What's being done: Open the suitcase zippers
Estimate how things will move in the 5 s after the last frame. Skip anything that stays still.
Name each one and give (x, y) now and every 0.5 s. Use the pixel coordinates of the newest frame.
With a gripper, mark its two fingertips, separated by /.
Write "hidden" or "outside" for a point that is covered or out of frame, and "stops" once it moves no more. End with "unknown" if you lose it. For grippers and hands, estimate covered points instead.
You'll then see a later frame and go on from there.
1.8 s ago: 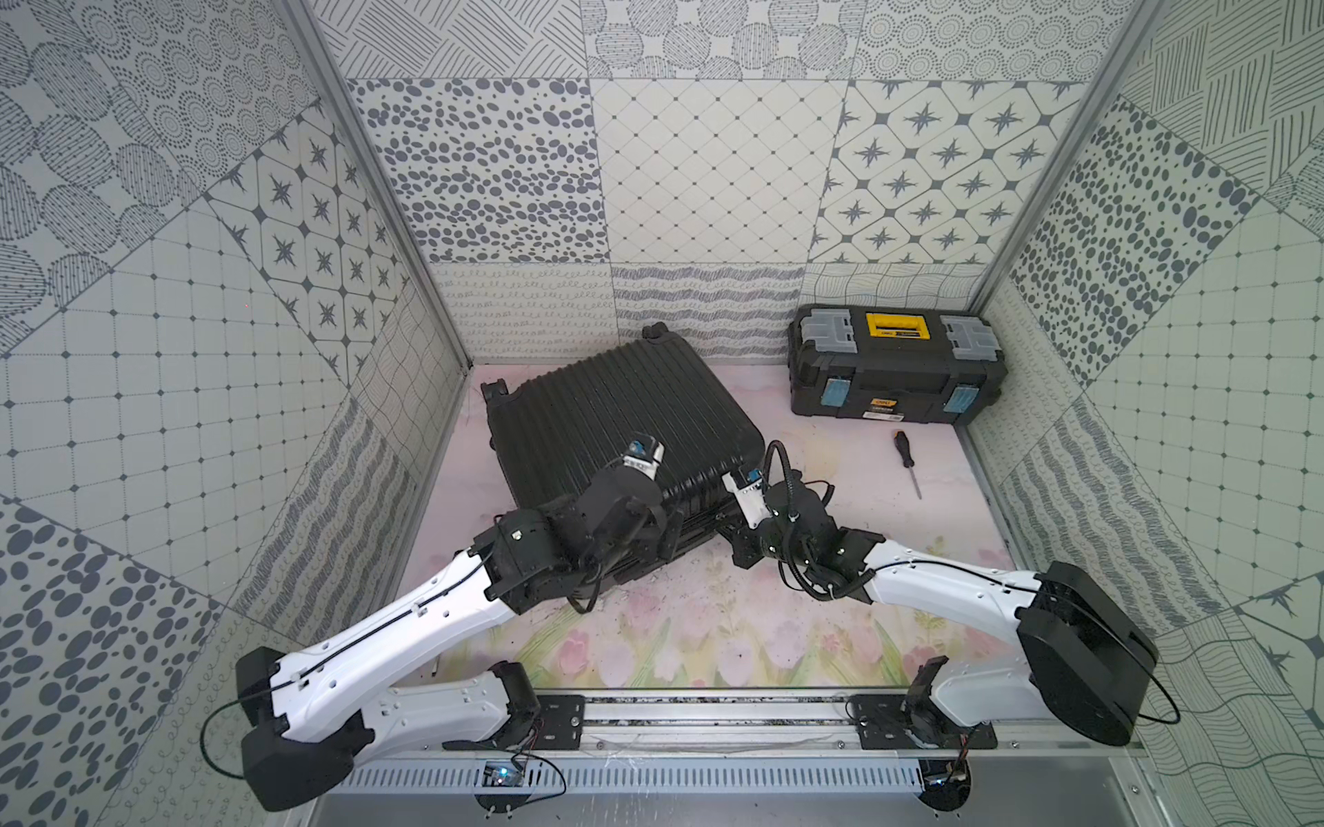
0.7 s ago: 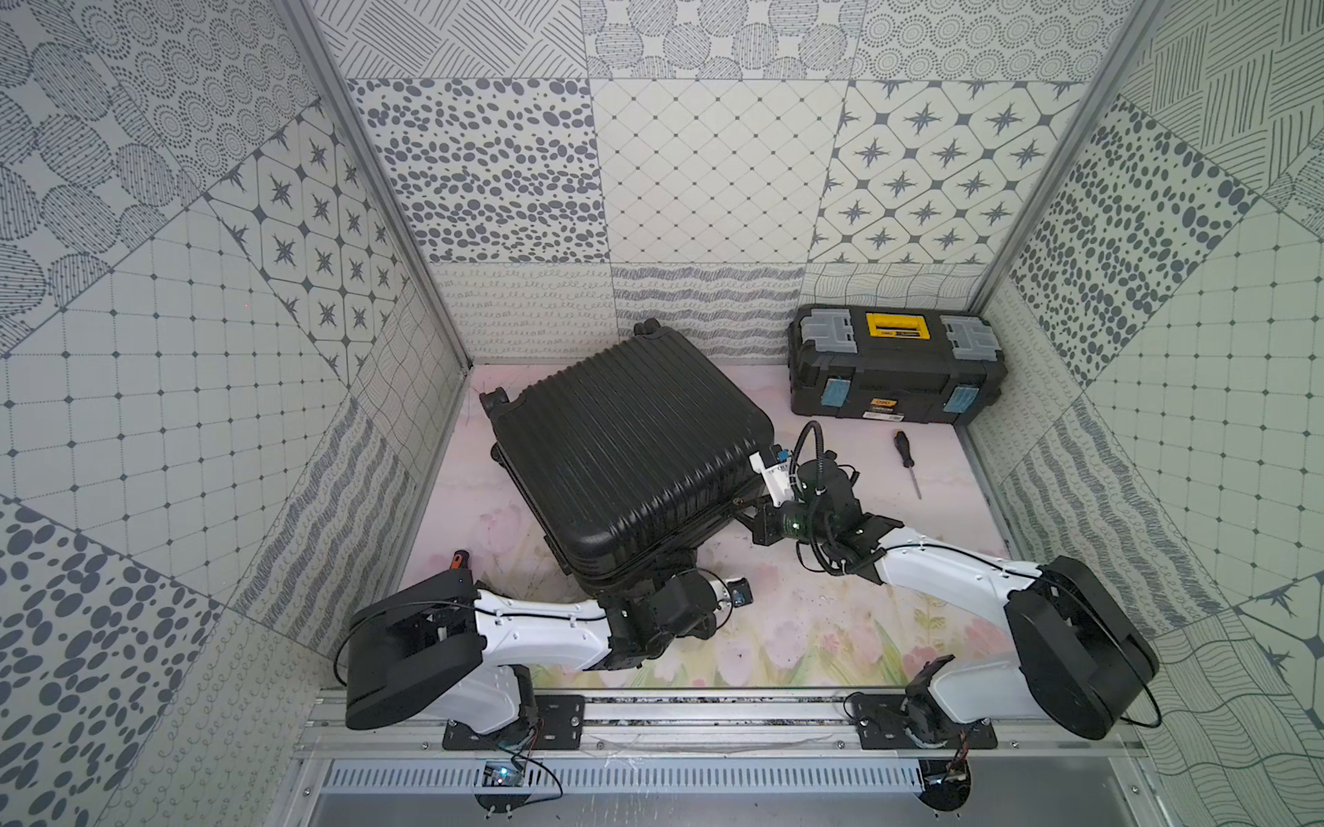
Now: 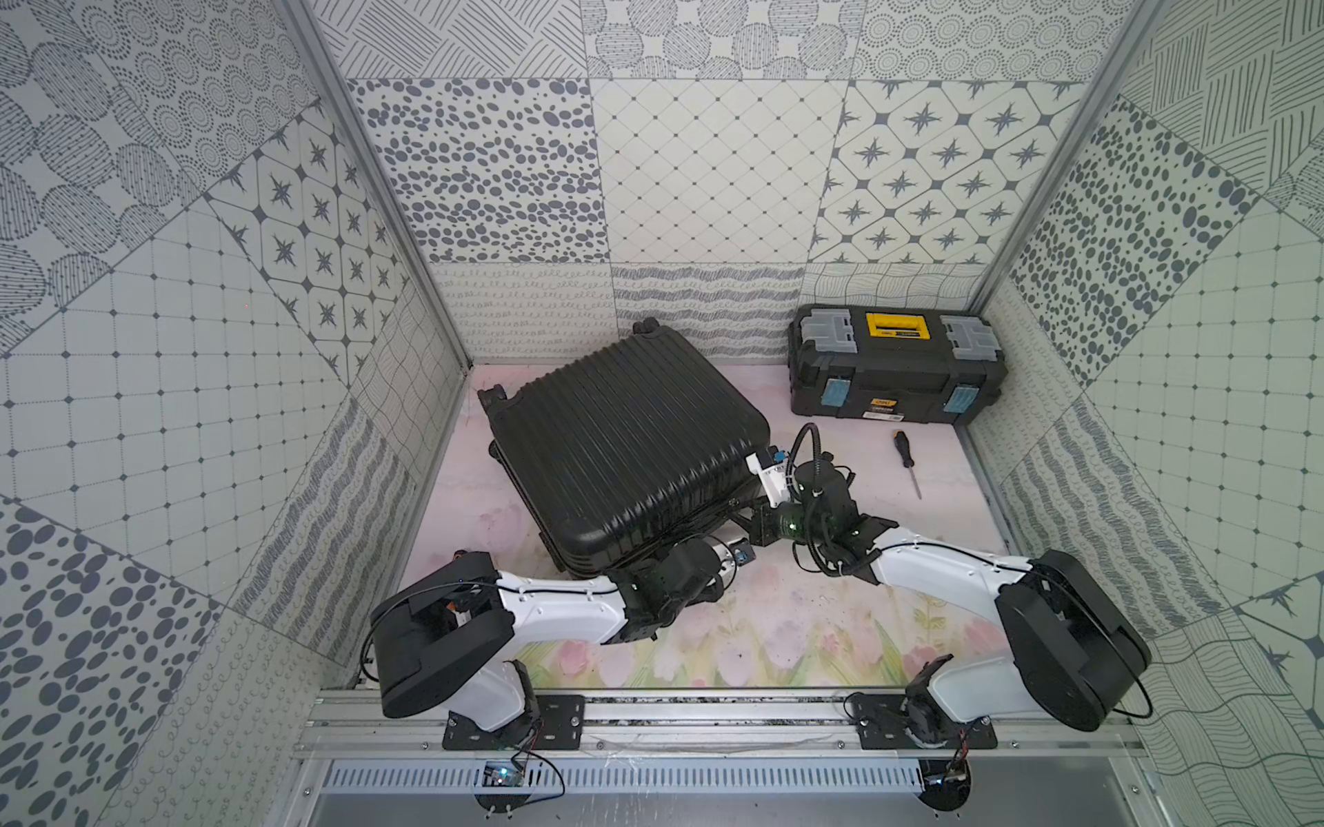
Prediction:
black hard-shell suitcase: (627, 451) (625, 449) (627, 449) (629, 449) (631, 479) (644, 516) (653, 529) (648, 535) (654, 532) (677, 505) (691, 476)
robot's left gripper: (699, 529)/(714, 560) (697, 536)/(698, 538) (685, 541)/(687, 543) (684, 552)/(686, 554) (669, 595)/(669, 598) (650, 645)/(649, 648) (646, 662)/(645, 666) (644, 661)/(642, 664) (633, 675)/(631, 678) (672, 611)/(666, 629) (700, 560)/(697, 597)
robot's right gripper: (726, 513)/(727, 513) (723, 512)/(724, 512) (740, 505)/(741, 505) (771, 482)/(773, 482) (771, 508)/(772, 507) (771, 516)/(772, 515) (777, 475)/(778, 475) (771, 459)/(772, 458) (781, 437)/(794, 439) (799, 434)/(817, 434) (851, 461)/(868, 467)

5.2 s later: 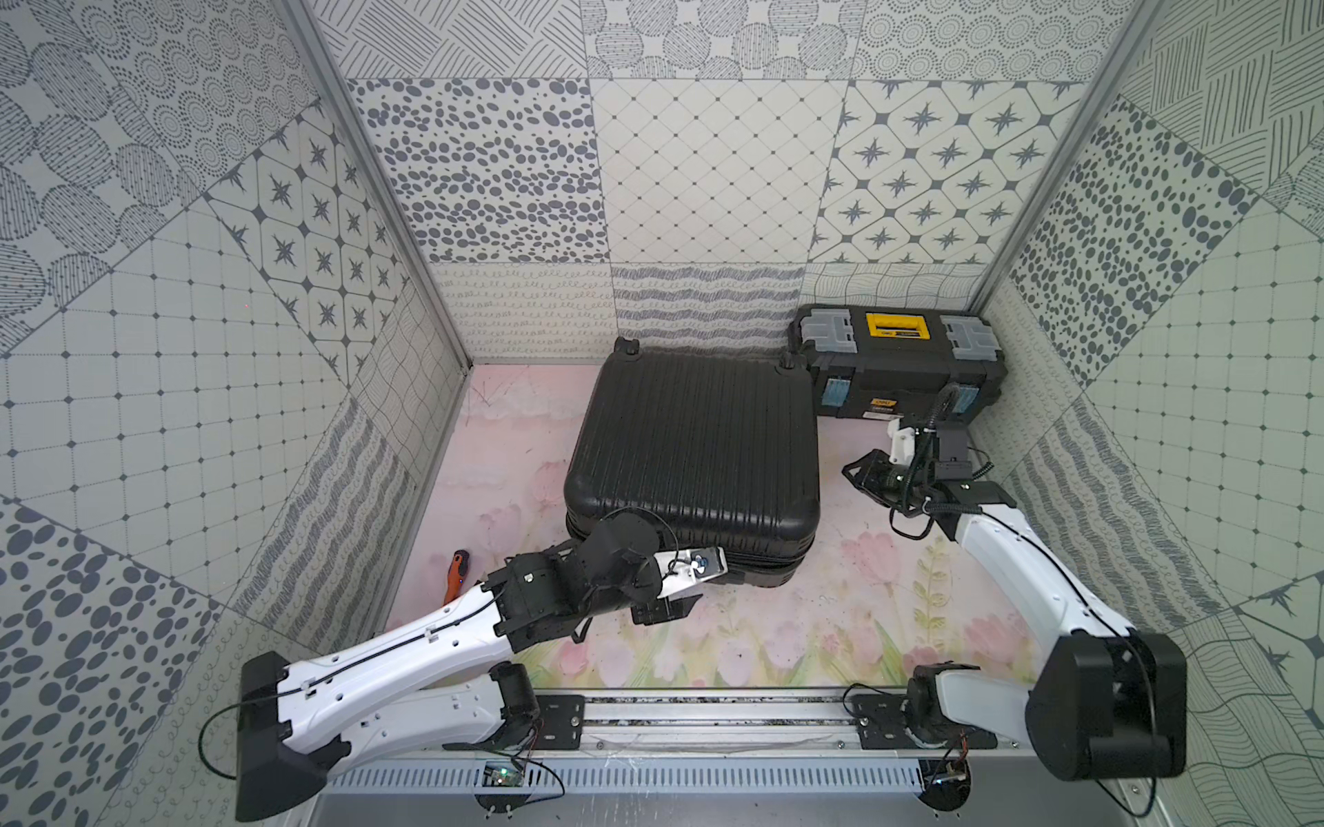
black hard-shell suitcase: (697, 463) (685, 461) (678, 461) (675, 461) (670, 461) (670, 461) (670, 453) (672, 448) (660, 443) (657, 438) (659, 427)
robot's left gripper: (688, 546)/(698, 591) (591, 481)/(633, 493) (502, 512)/(527, 494) (530, 558)/(531, 558) (544, 544)/(544, 543) (558, 508)/(558, 508) (554, 474)/(554, 474) (550, 449)/(550, 449) (548, 448)/(548, 448) (553, 420)/(553, 420) (577, 347)/(577, 347)
robot's right gripper: (843, 469)/(853, 476) (798, 421)/(806, 427) (813, 482)/(817, 485) (791, 500)/(792, 501) (780, 504)/(781, 504) (780, 504)/(781, 504) (779, 492)/(780, 493) (834, 458)/(835, 459) (784, 425)/(785, 426) (788, 411)/(794, 413) (749, 543)/(751, 541)

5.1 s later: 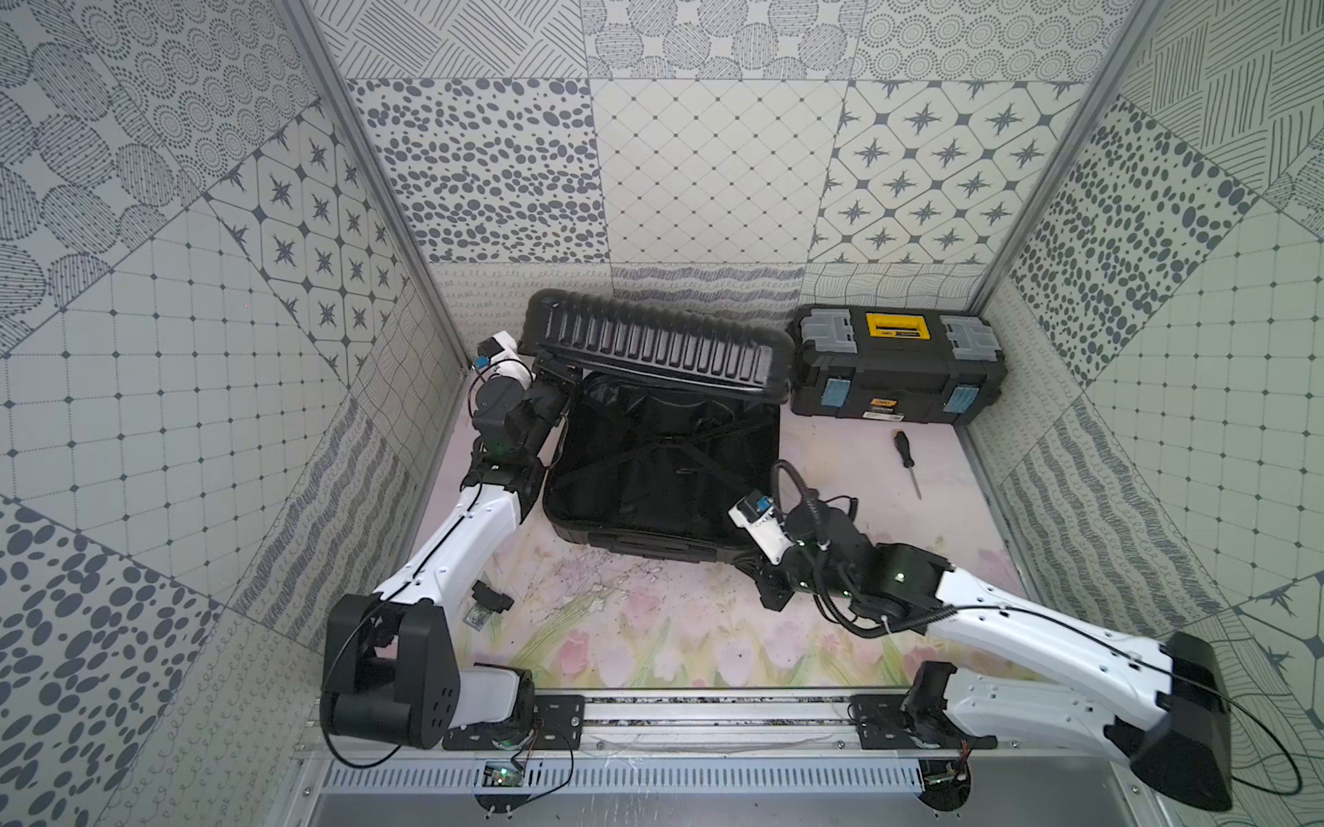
black hard-shell suitcase: (660, 426) (674, 385) (685, 360) (684, 357) (681, 353) stops
robot's left gripper: (581, 341)/(581, 340) (598, 274)/(598, 274) (621, 265)/(633, 253) (617, 252)/(633, 236) (615, 242)/(635, 216) (624, 239)/(645, 212) (616, 244)/(633, 207) (635, 252)/(640, 213) (632, 268)/(646, 233) (582, 348)/(615, 317) (554, 433)/(598, 410)
robot's right gripper: (736, 560)/(737, 559) (726, 546)/(728, 546) (728, 532)/(730, 531) (723, 532)/(724, 531) (713, 543)/(715, 542) (725, 473)/(726, 472) (756, 330)/(759, 331) (752, 269)/(753, 269) (743, 292)/(747, 295) (686, 375)/(696, 373) (625, 501)/(633, 497)

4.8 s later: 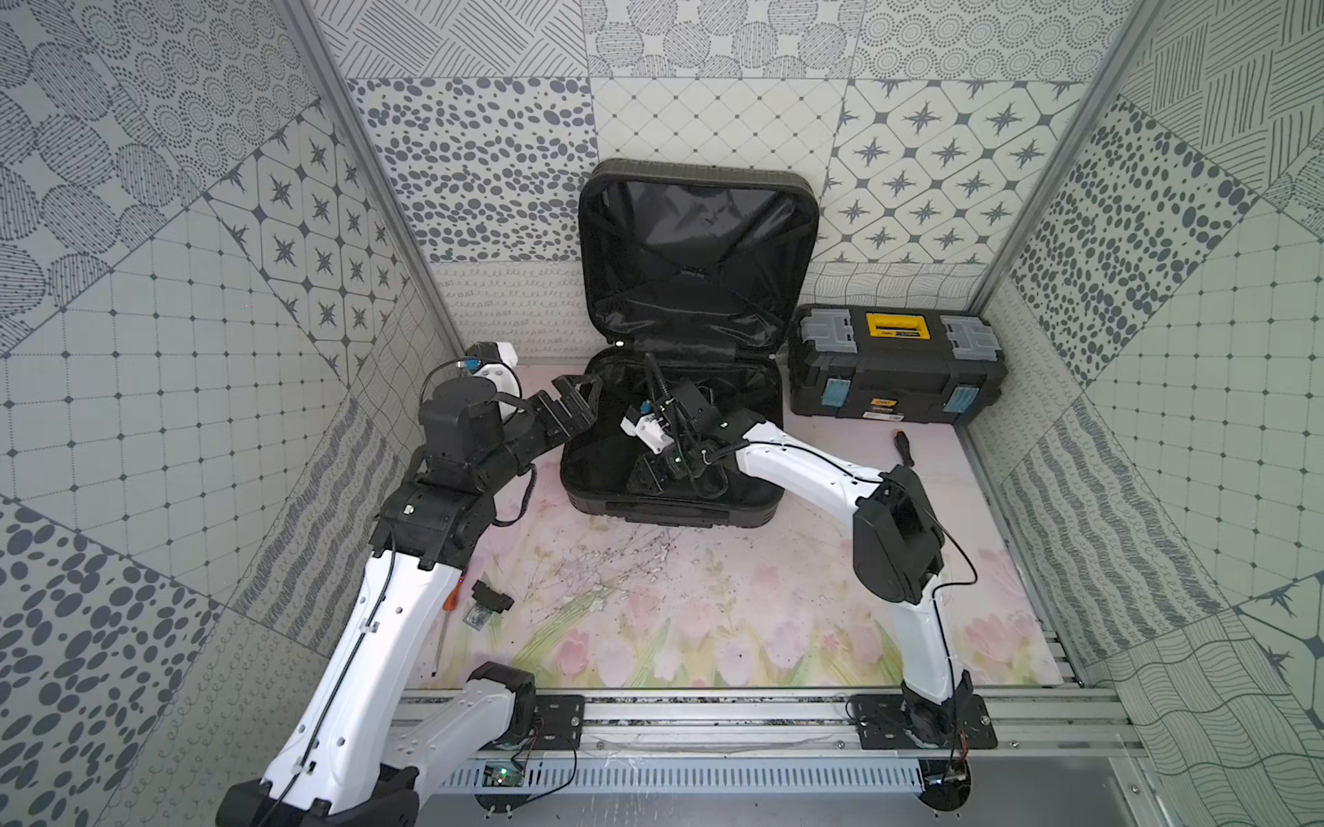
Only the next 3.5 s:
robot's left gripper: (555, 404)/(597, 378) (551, 452)/(598, 430) (545, 449)/(595, 432) (529, 475)/(582, 464) (485, 519)/(536, 506) (512, 494)/(560, 488) (511, 484)/(559, 479) (511, 482)/(559, 478)
robot's right gripper: (629, 485)/(638, 481) (628, 511)/(635, 506) (635, 515)/(651, 505) (743, 425)/(794, 409) (853, 442)/(911, 448) (852, 448)/(904, 450) (854, 447)/(906, 449) (840, 462)/(888, 461)

